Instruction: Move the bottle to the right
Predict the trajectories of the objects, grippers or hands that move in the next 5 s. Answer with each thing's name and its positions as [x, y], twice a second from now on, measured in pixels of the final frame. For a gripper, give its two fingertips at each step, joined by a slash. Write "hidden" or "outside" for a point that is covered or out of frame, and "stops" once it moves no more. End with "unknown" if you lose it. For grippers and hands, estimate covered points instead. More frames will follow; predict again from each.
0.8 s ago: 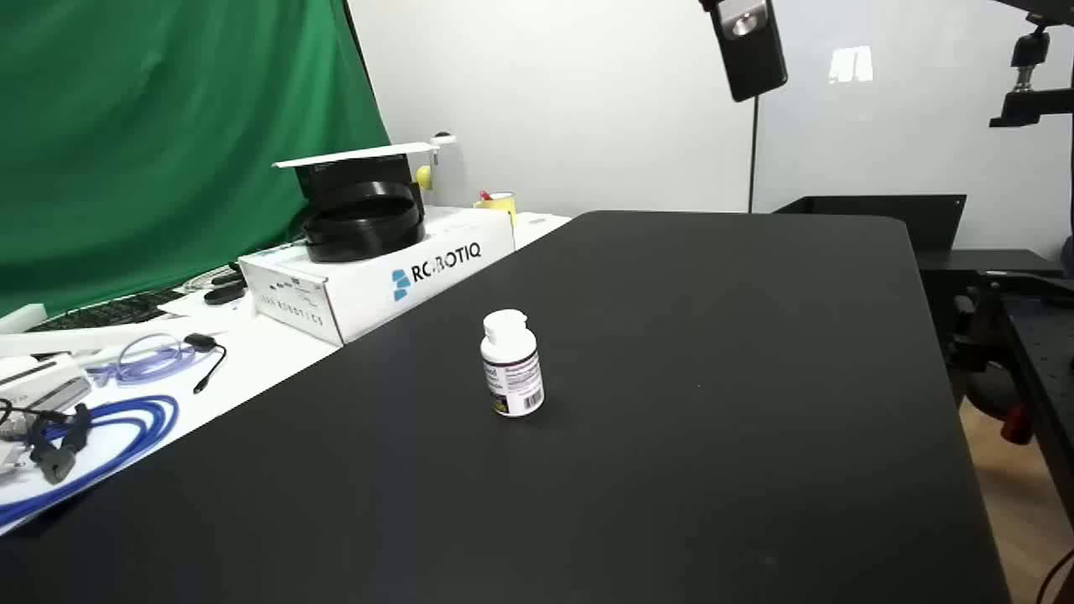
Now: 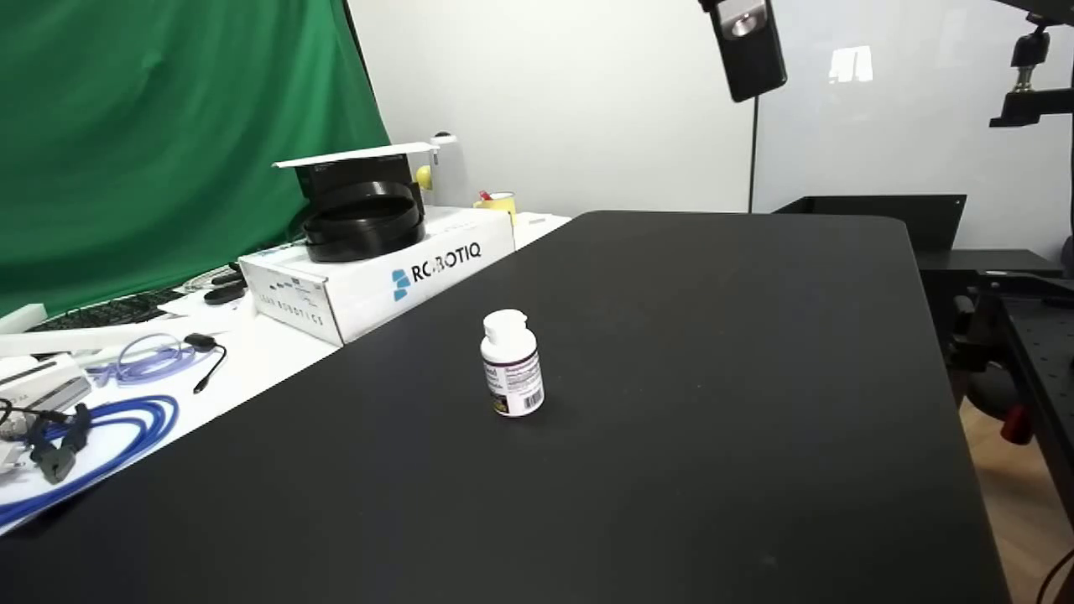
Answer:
white pill bottle: [512, 364] [512, 364] [512, 364] [512, 364] [512, 364] [512, 364] [512, 364] [512, 364] [517, 351] [537, 286] [591, 180]
gripper: [754, 95]/[759, 95] [721, 88]/[723, 91] [624, 102]/[600, 114] [540, 170]/[502, 196] [502, 224]/[449, 256] [509, 258]/[450, 289] [534, 285]/[479, 320] [547, 305]/[499, 339] [538, 323]/[514, 341] [543, 258]/[521, 272] [605, 149]/[583, 159]

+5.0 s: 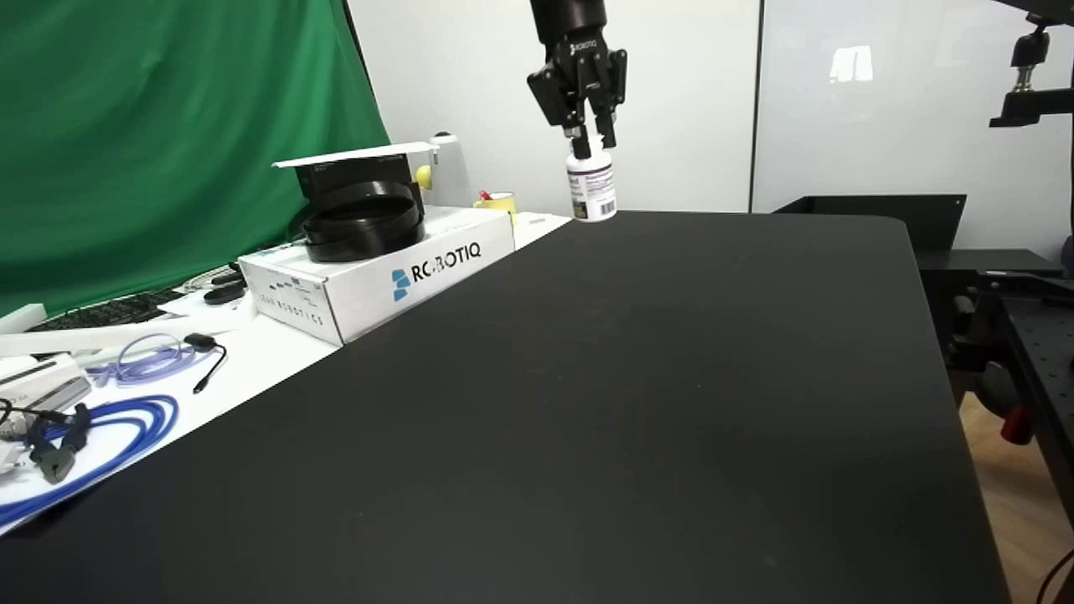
white pill bottle: [591, 180] [641, 119] [657, 99] [655, 97] [641, 107] [592, 164] [569, 185] [570, 203] [572, 222] [576, 232] [577, 235]
gripper: [605, 149]/[583, 159] [657, 85]/[639, 93] [669, 70]/[653, 76] [667, 70]/[651, 75] [652, 83]/[638, 88] [603, 143]/[590, 150] [582, 163]/[567, 170] [582, 181]/[567, 187] [584, 202]/[569, 208] [586, 213]/[571, 219] [595, 201]/[566, 212]

